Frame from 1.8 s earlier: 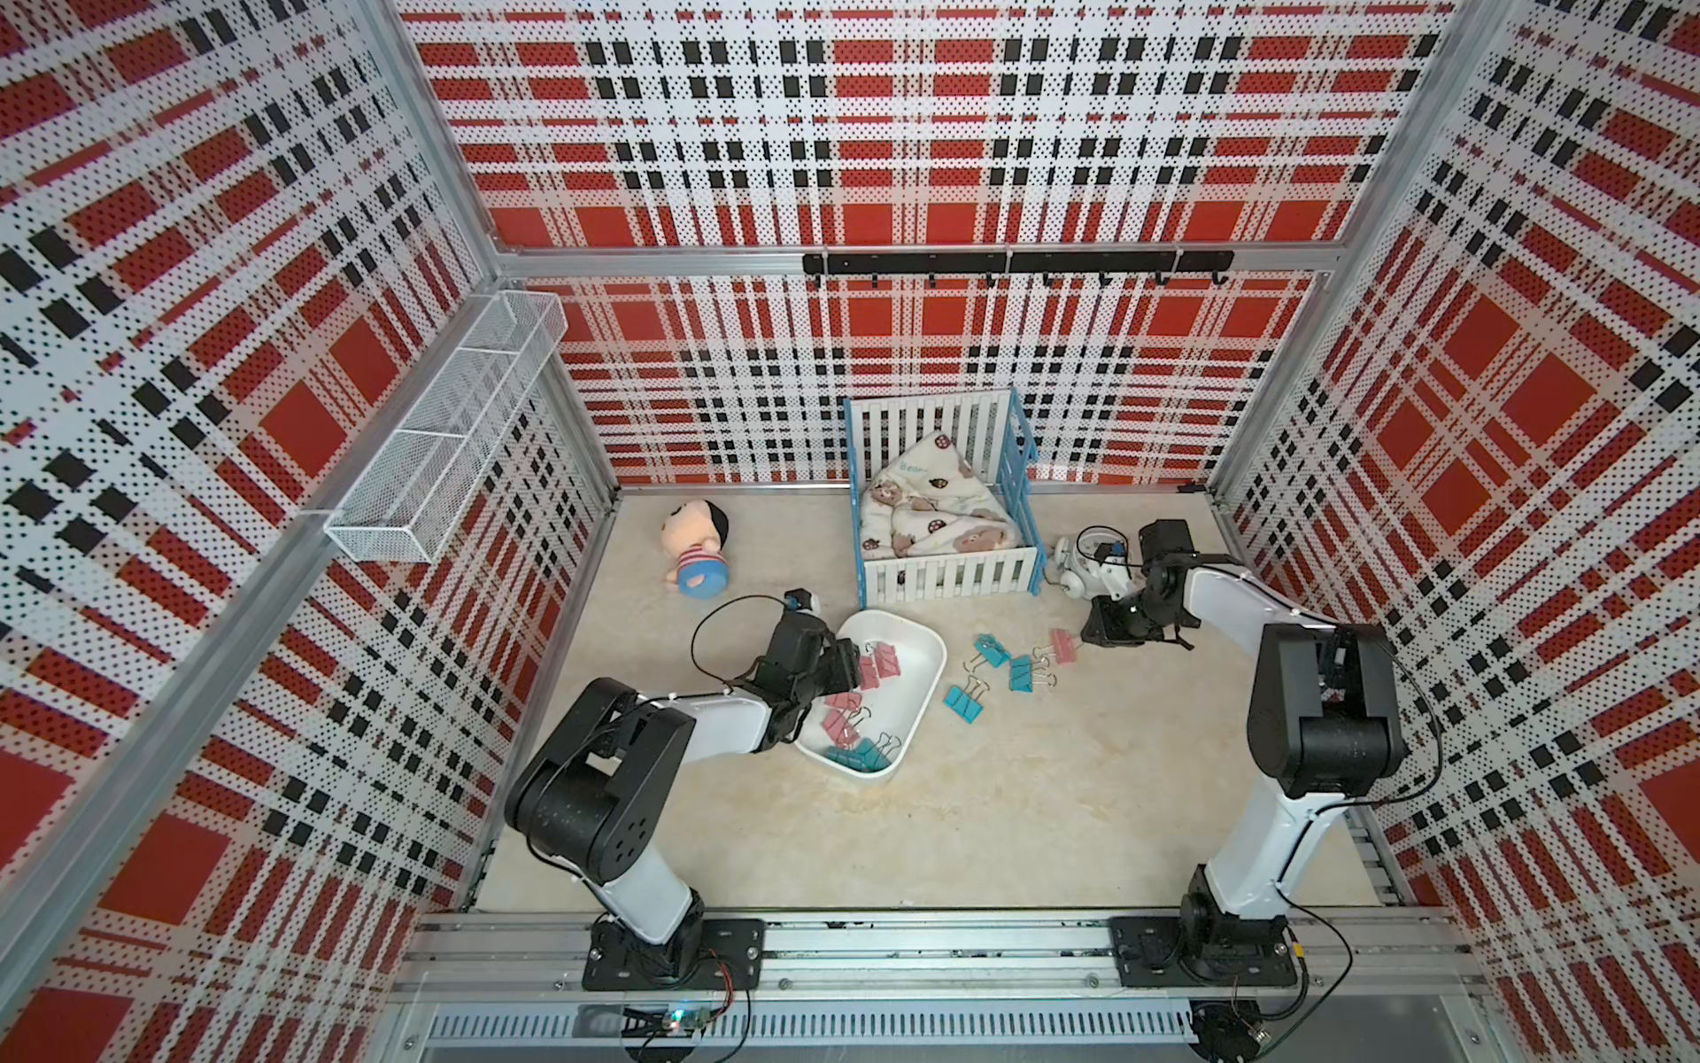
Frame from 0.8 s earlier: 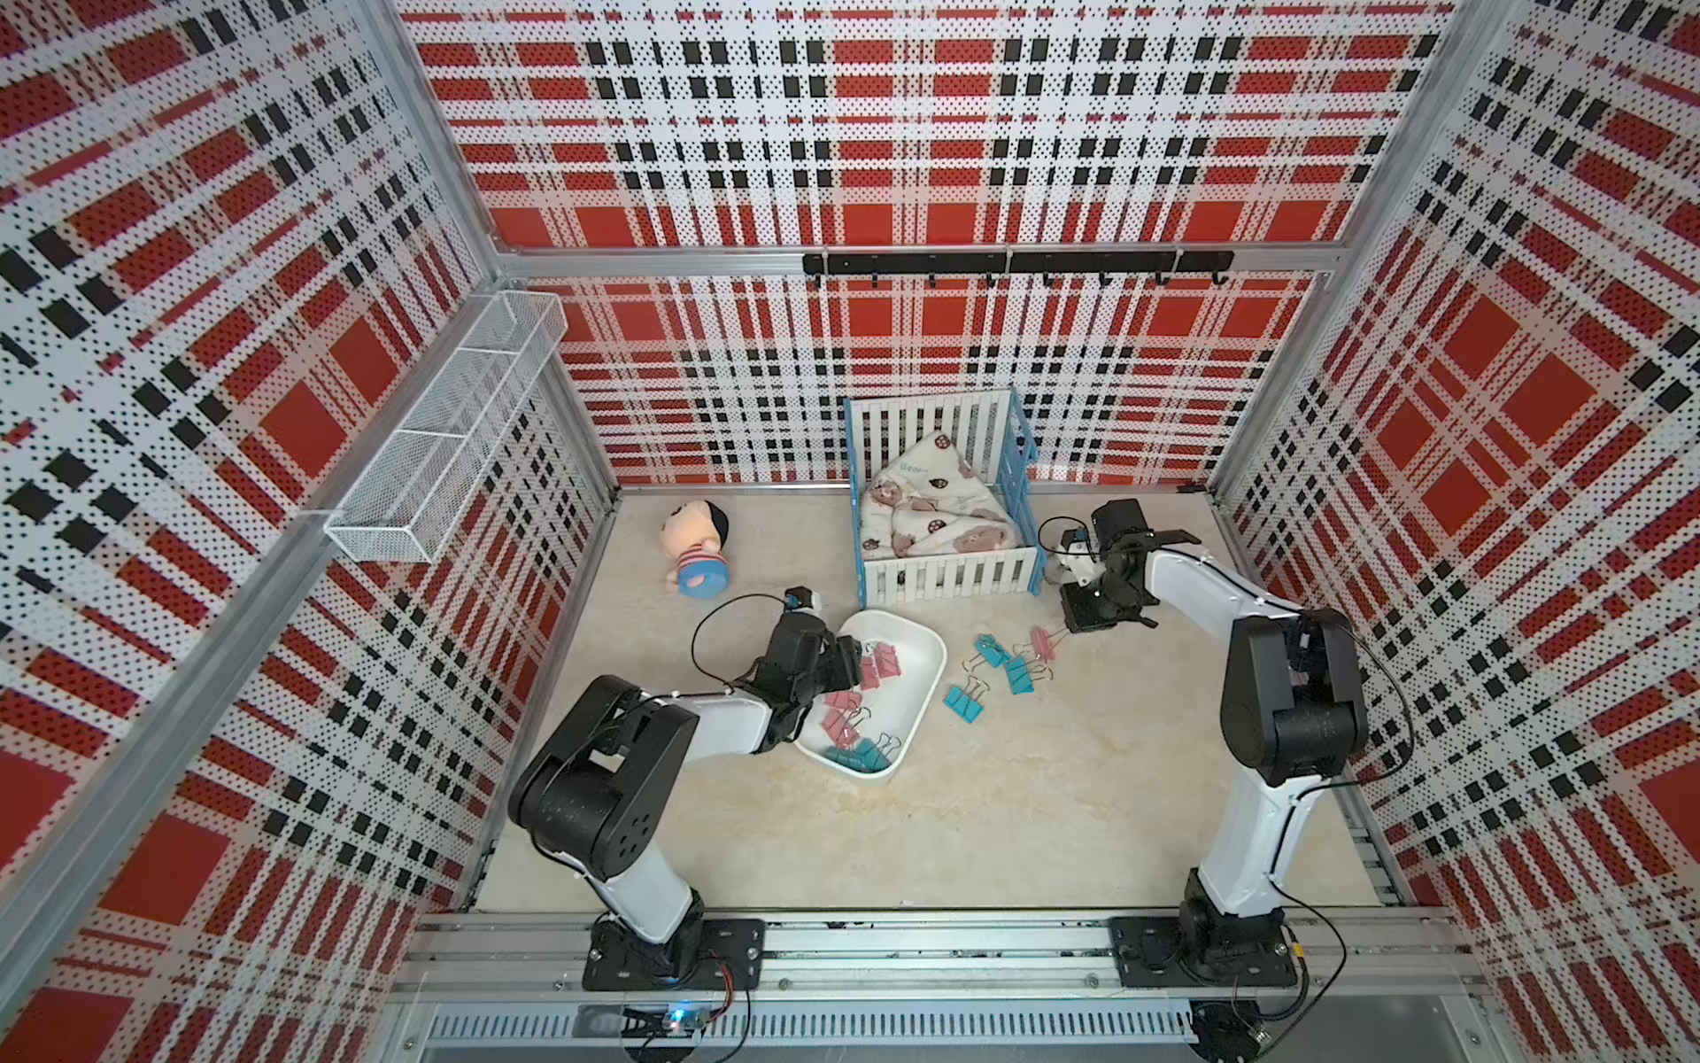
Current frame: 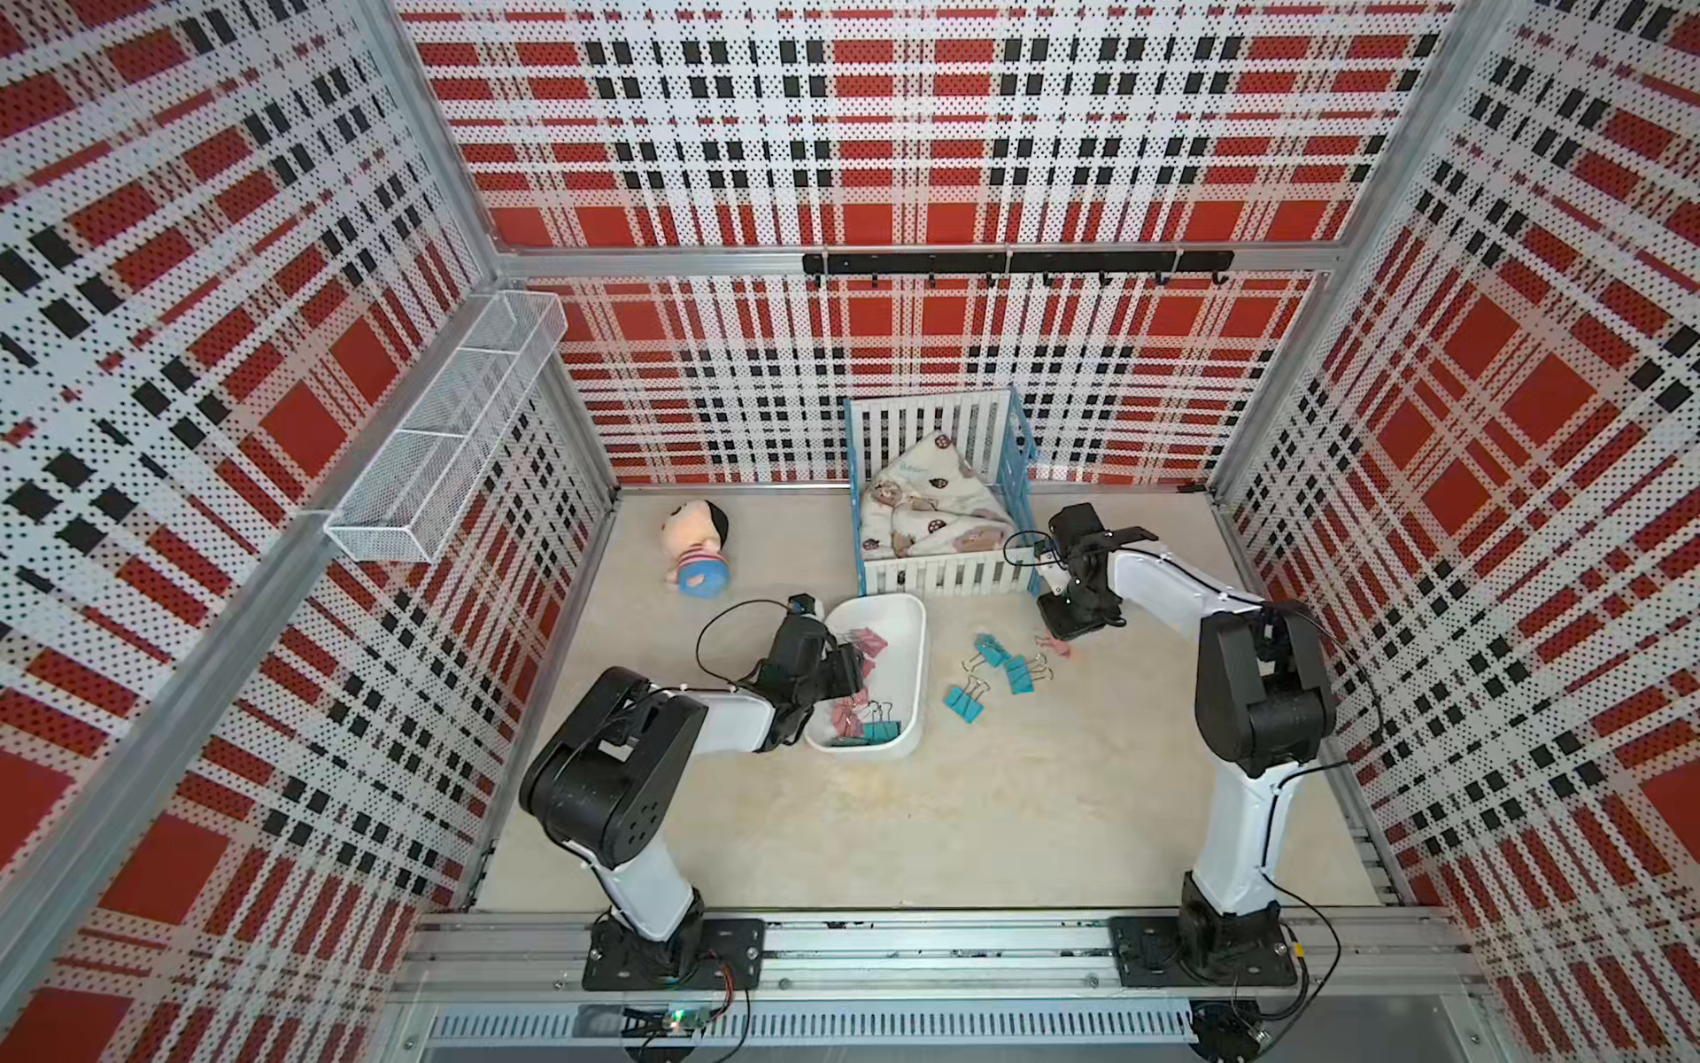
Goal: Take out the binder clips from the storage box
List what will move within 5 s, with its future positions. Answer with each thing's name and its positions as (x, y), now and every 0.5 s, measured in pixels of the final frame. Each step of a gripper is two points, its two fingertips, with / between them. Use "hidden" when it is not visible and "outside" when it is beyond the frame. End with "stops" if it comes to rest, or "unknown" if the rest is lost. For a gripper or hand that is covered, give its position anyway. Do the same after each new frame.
teal binder clip: (882, 728) (885, 728) (888, 731) (889, 737) (887, 744) (887, 749) (887, 749) (887, 749) (887, 750) (895, 735) (935, 660)
robot's right gripper: (1059, 632)/(1072, 627) (1054, 633)/(1073, 626) (1047, 627)/(1068, 620) (1035, 615)/(1056, 607) (972, 610)/(992, 597) (892, 668)/(910, 647) (871, 706)/(887, 683) (878, 723)/(889, 708) (881, 729)/(886, 721) (888, 719)/(889, 716) (952, 631)/(955, 629)

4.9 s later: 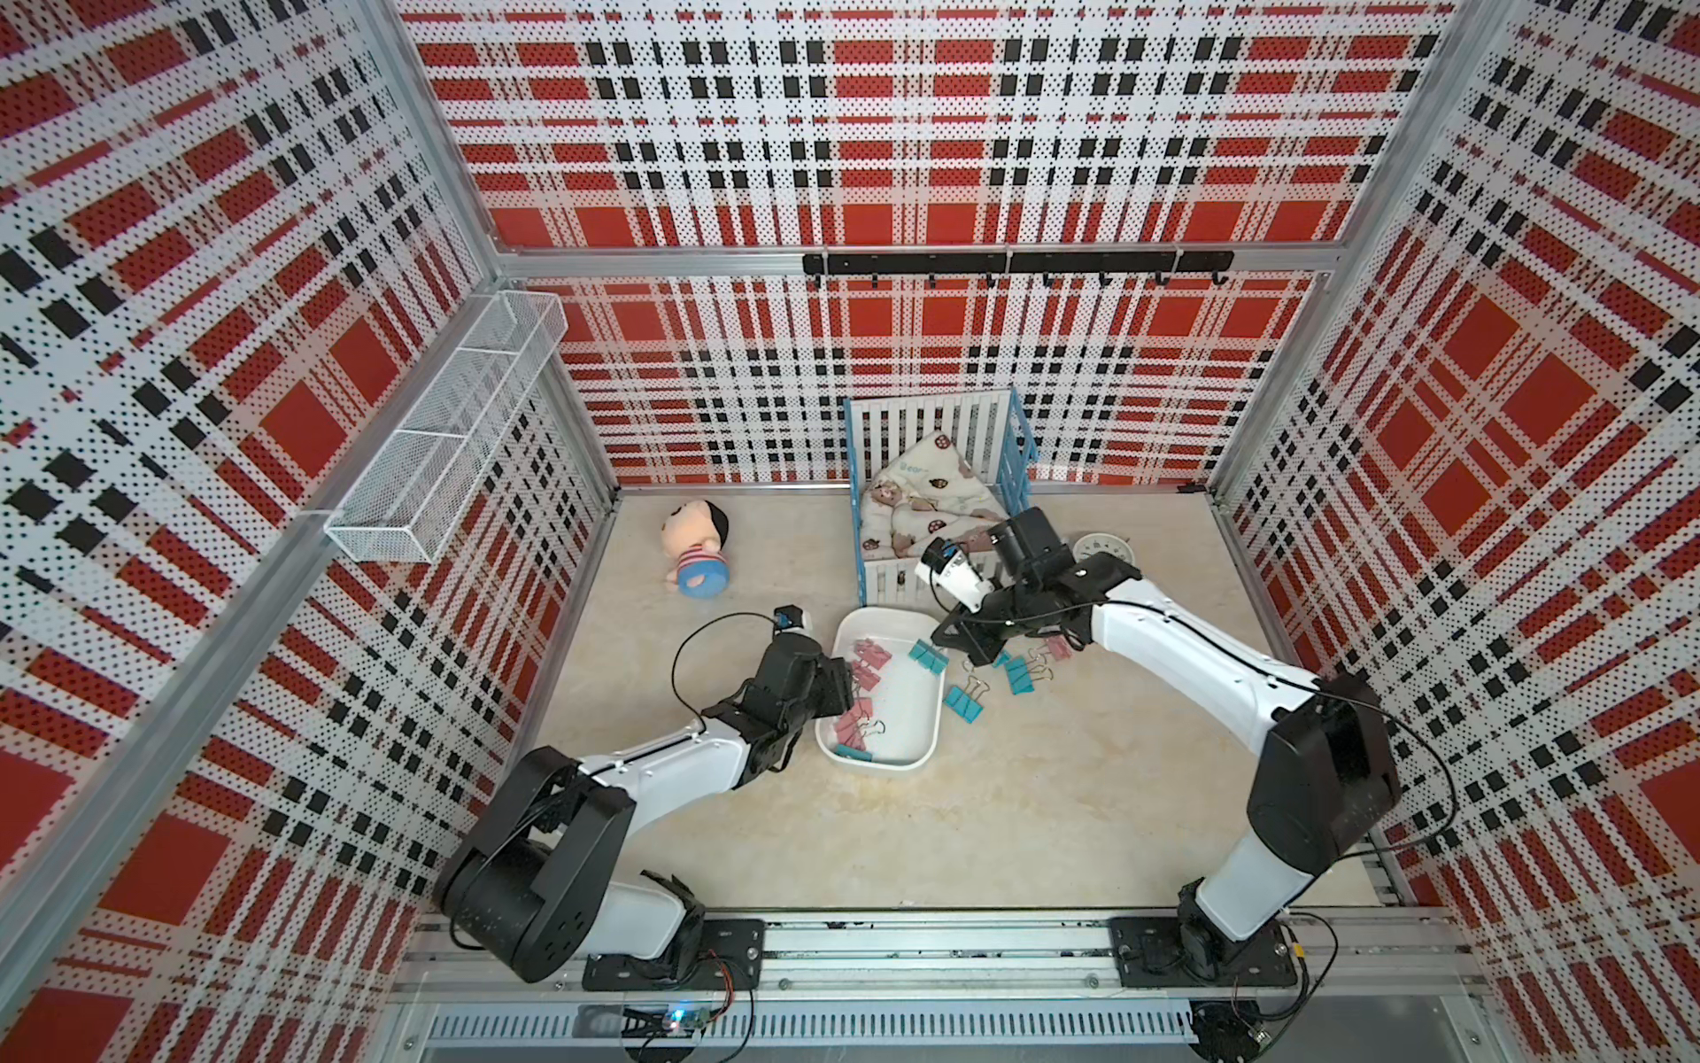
teal binder clip: (927, 656) (985, 681) (1029, 702) (1026, 707) stops
robot's right gripper: (936, 639)/(937, 637) (1048, 652)/(1051, 651) (1043, 681)/(1045, 680) (1038, 695)/(1040, 695) (1034, 697)/(1045, 697) (1026, 664)/(1065, 659) (1006, 629)/(1060, 616) (1000, 609)/(1053, 593) (942, 649)/(979, 626) (873, 697)/(896, 680) (858, 712)/(872, 702)

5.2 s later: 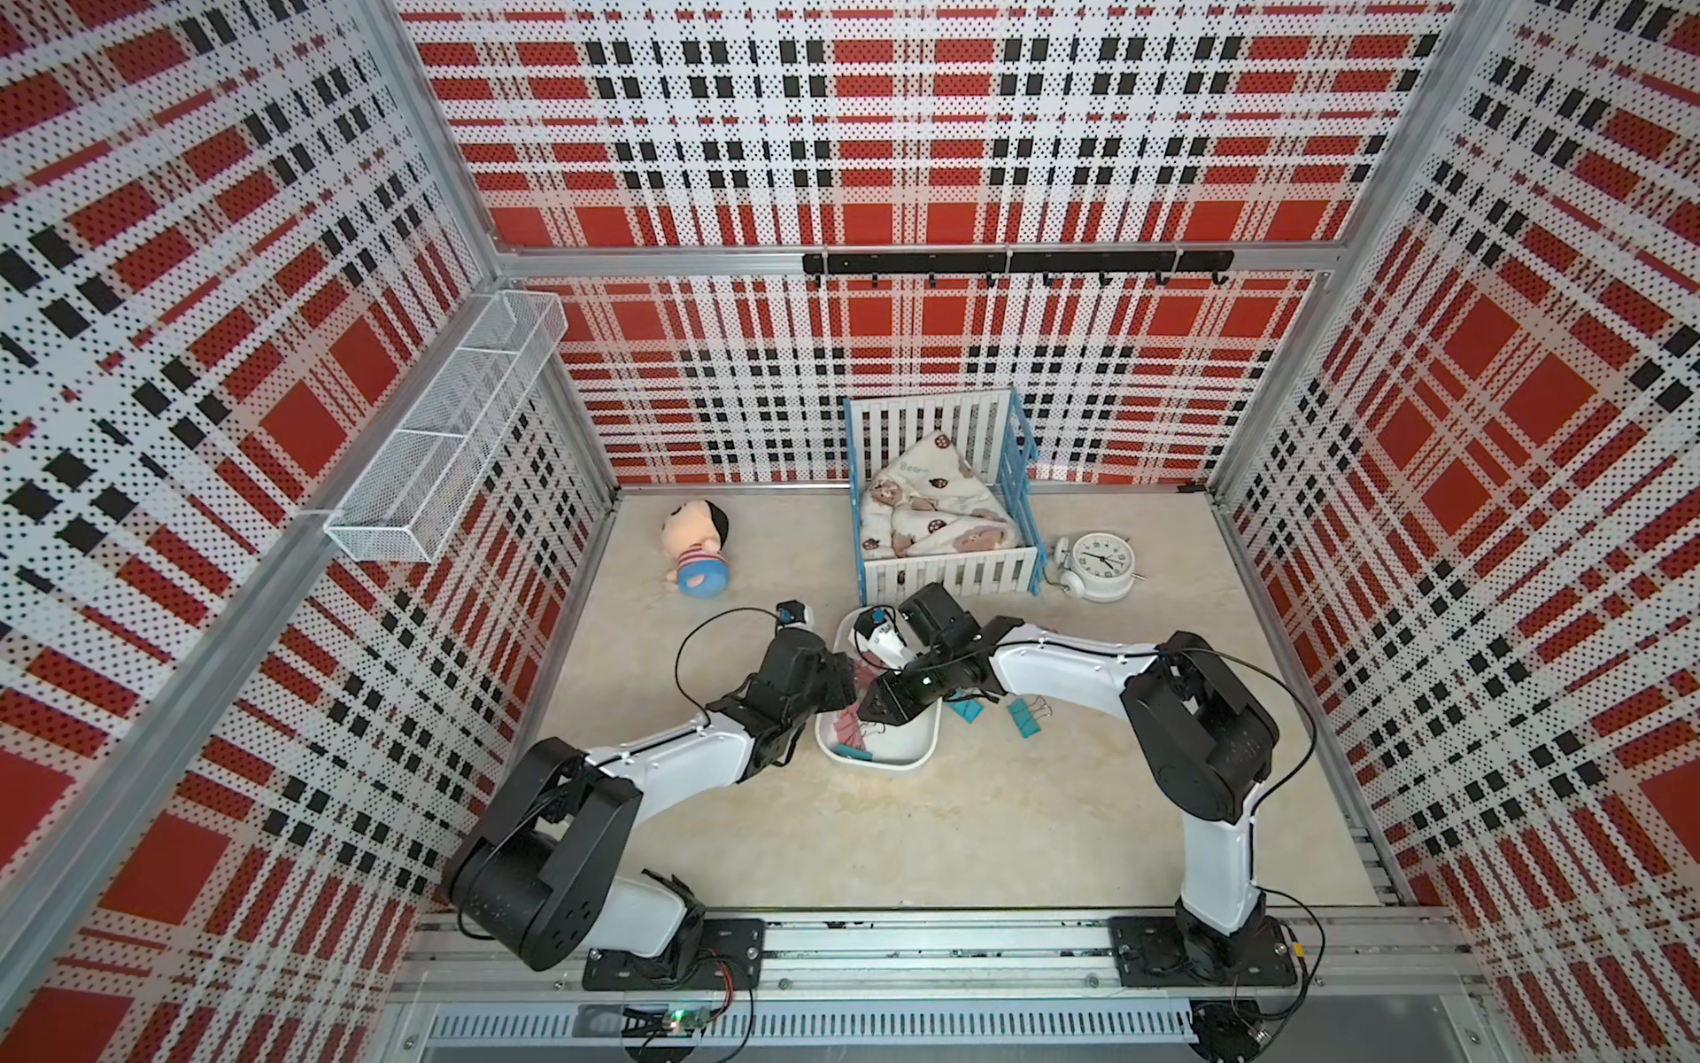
pink binder clip: (847, 728) (860, 727) (935, 680) (1009, 632) (1051, 657) (1067, 675) stops
robot's right gripper: (858, 718)/(868, 711) (865, 710)/(867, 709) (911, 649)/(913, 648) (1026, 619)/(1029, 619) (1084, 652)/(1087, 653) (1089, 665)/(1091, 666) (1089, 668)/(1099, 673) (1071, 619)/(1091, 624) (910, 617)/(925, 610) (855, 630)/(871, 619) (844, 649)/(858, 637)

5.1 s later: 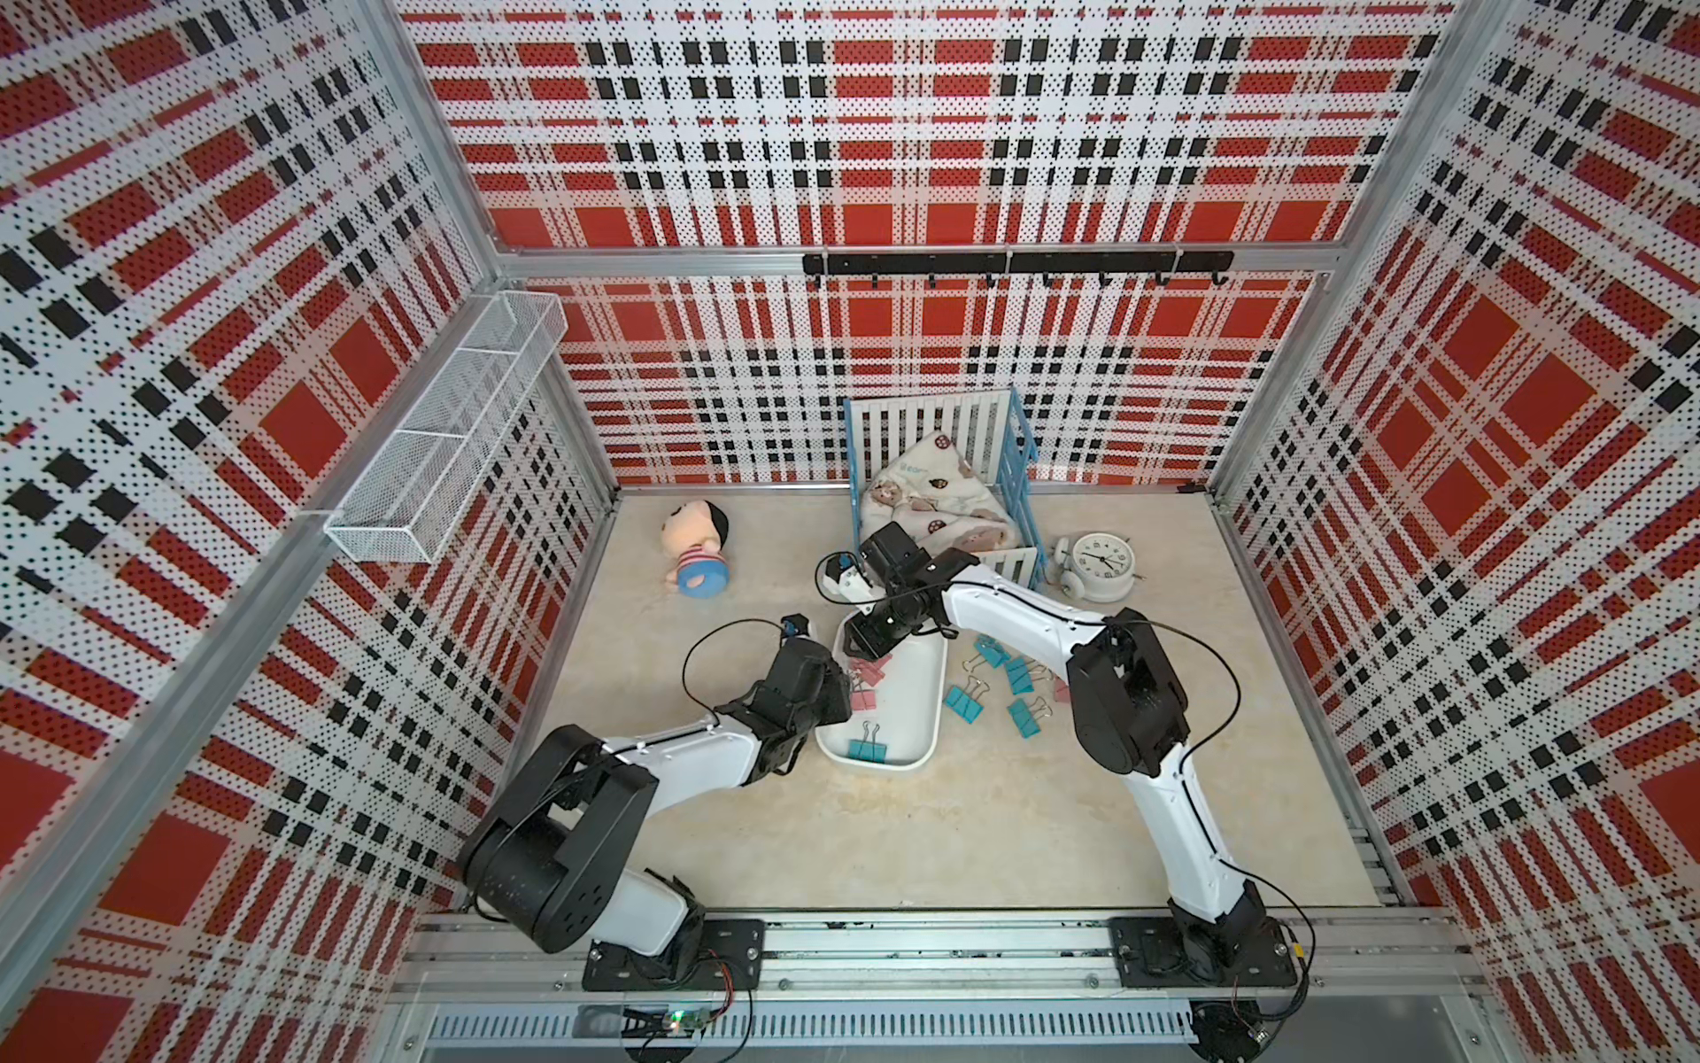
pink binder clip: (871, 654) (871, 654) (871, 654) (875, 647) (890, 630) (983, 603) (1079, 625) (1106, 642) stops
robot's right gripper: (845, 652)/(860, 640) (858, 647)/(864, 642) (867, 636)/(870, 633) (875, 630)/(877, 627) (896, 610)/(899, 608) (997, 587)/(1001, 585) (1088, 608)/(1092, 607) (1110, 618)/(1114, 617) (1113, 624)/(1117, 624) (1111, 627)/(1115, 627) (1091, 630)/(1105, 628)

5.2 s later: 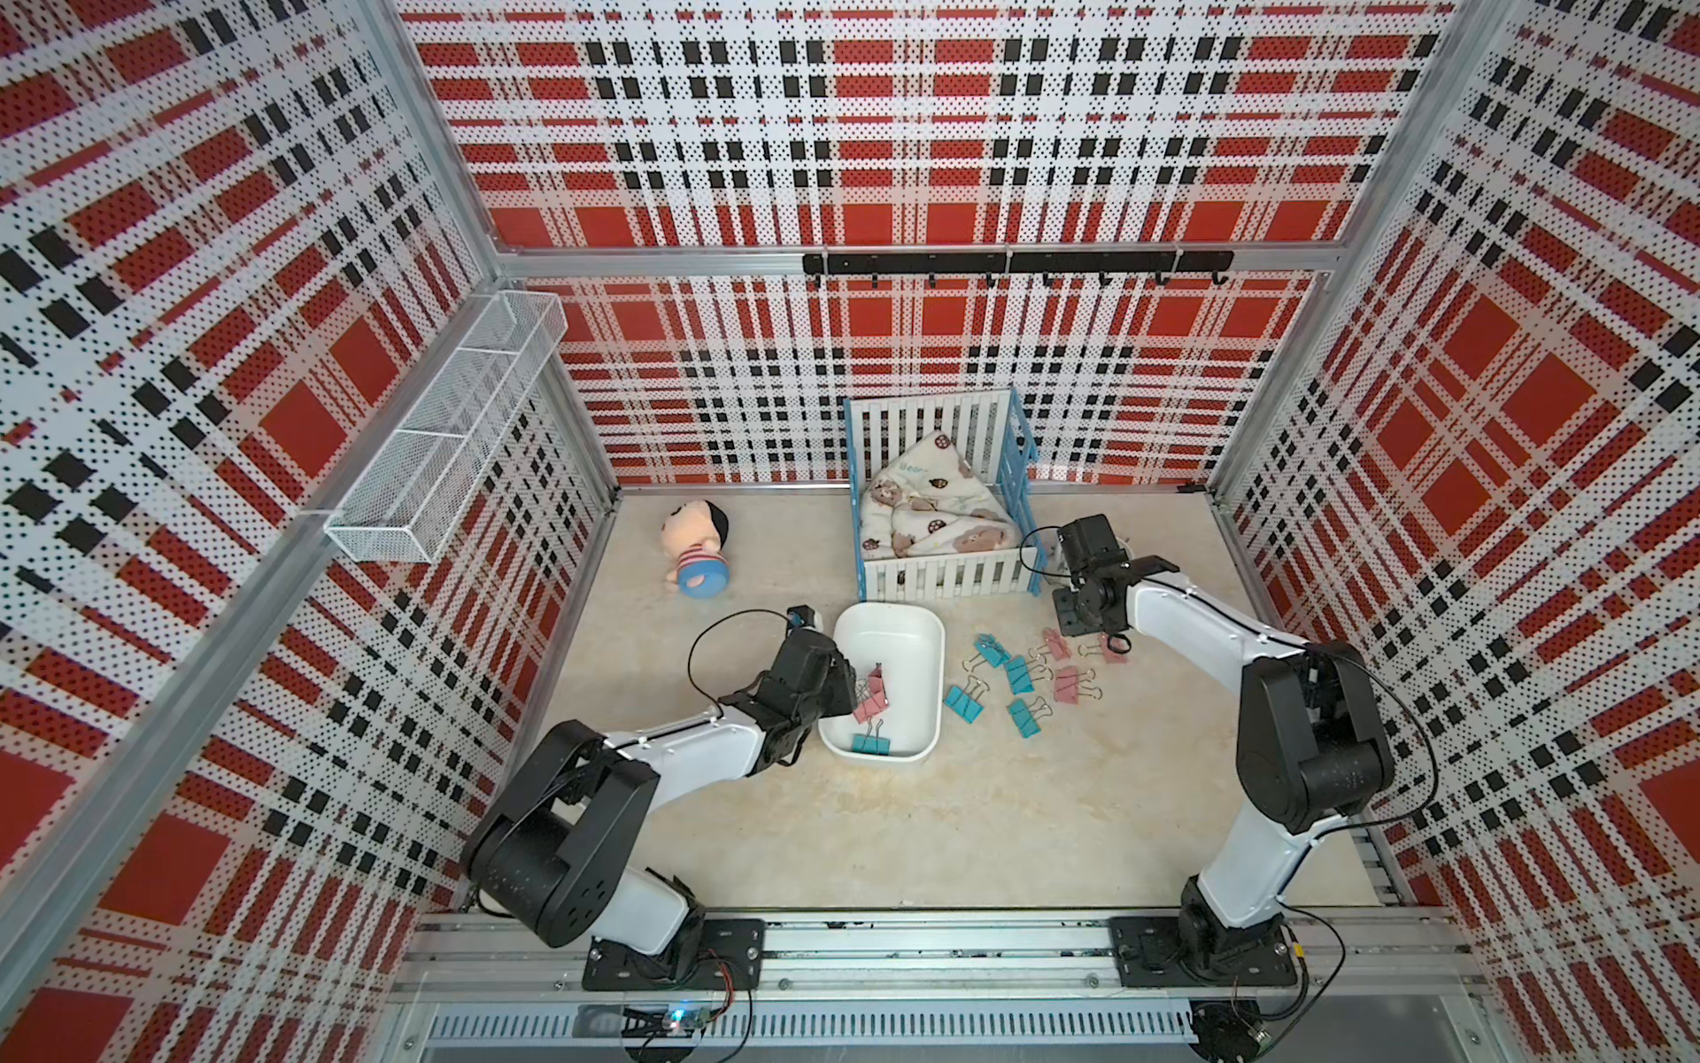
pink binder clip: (874, 680) (874, 680) (874, 680) (874, 680) (874, 680) (869, 671) hidden hidden hidden hidden (1132, 683)
robot's right gripper: (1076, 615)/(1097, 611) (940, 601)/(956, 594) (877, 663)/(892, 653) (887, 702)/(901, 692) (881, 709)/(893, 700) (884, 689)/(886, 687) (909, 650)/(911, 648) (1060, 605)/(1064, 604) (1121, 659)/(1125, 657) (1139, 674)/(1142, 672) (1144, 681)/(1147, 679)

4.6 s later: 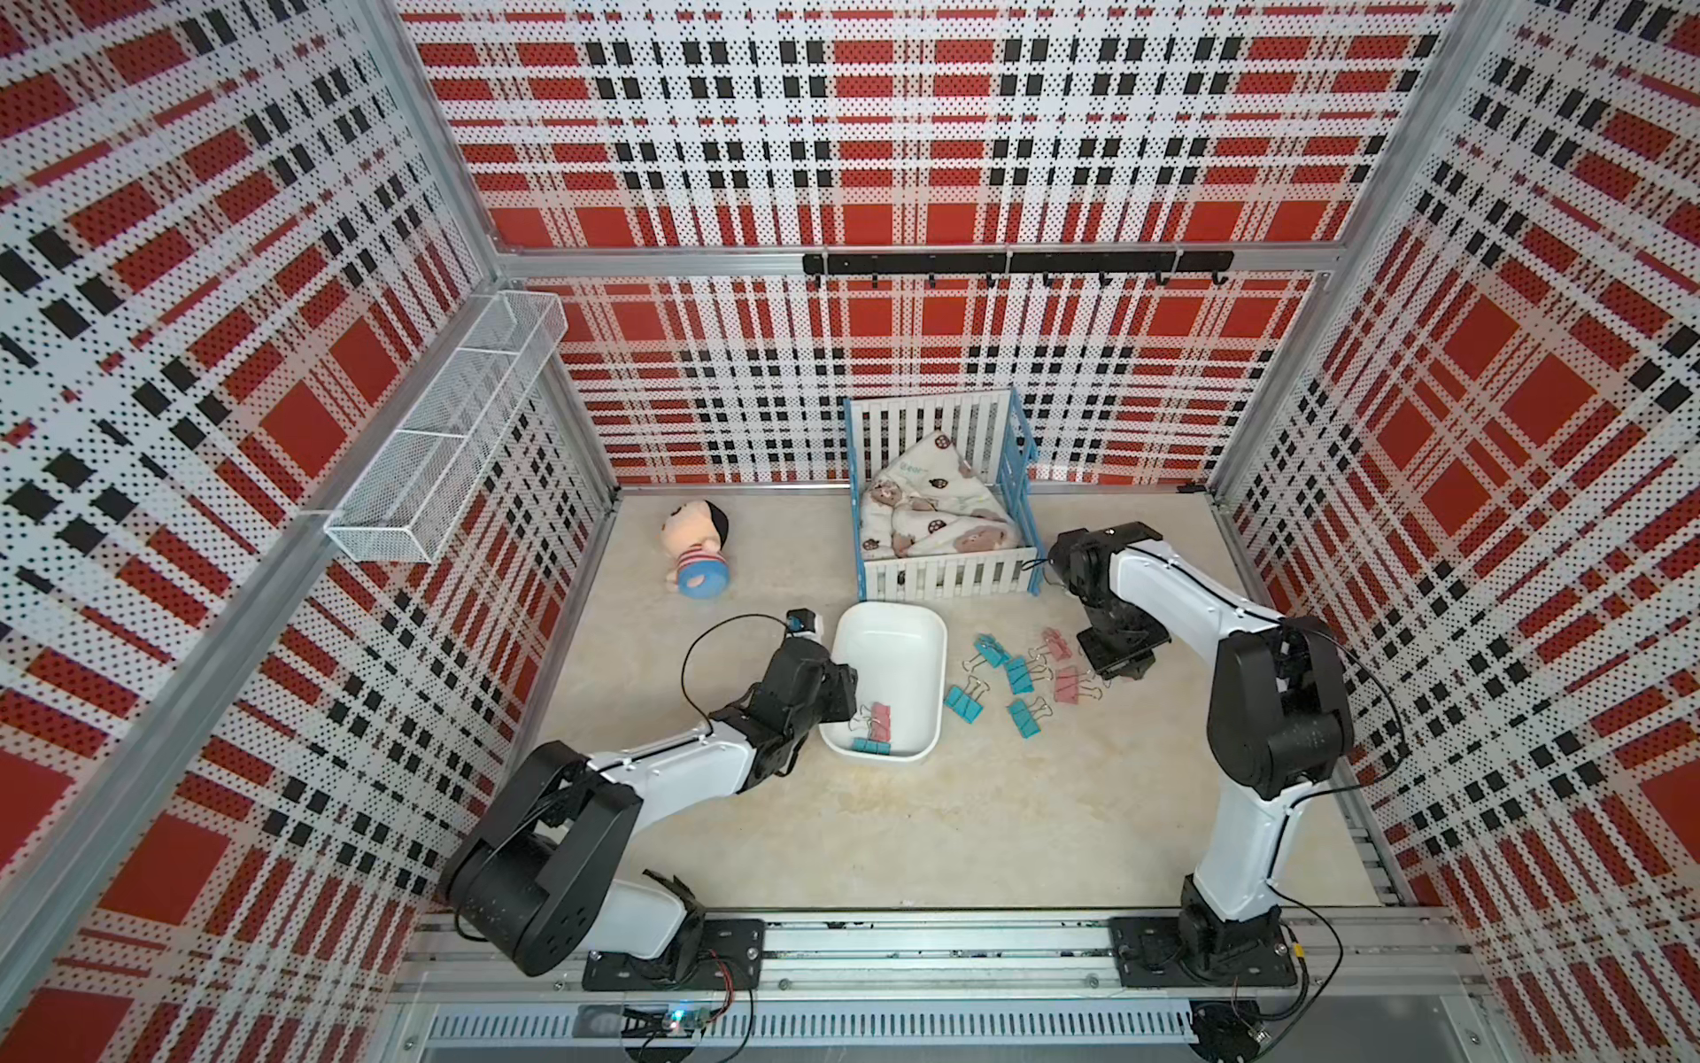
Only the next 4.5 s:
robot's right gripper: (1140, 676)/(1144, 674) (1144, 683)/(1147, 681) (1143, 690)/(1149, 687) (1137, 685)/(1147, 680) (1037, 609)/(1053, 602) (900, 646)/(910, 640) (870, 695)/(879, 688) (868, 715)/(878, 706) (871, 724)/(878, 717) (873, 725)/(875, 723)

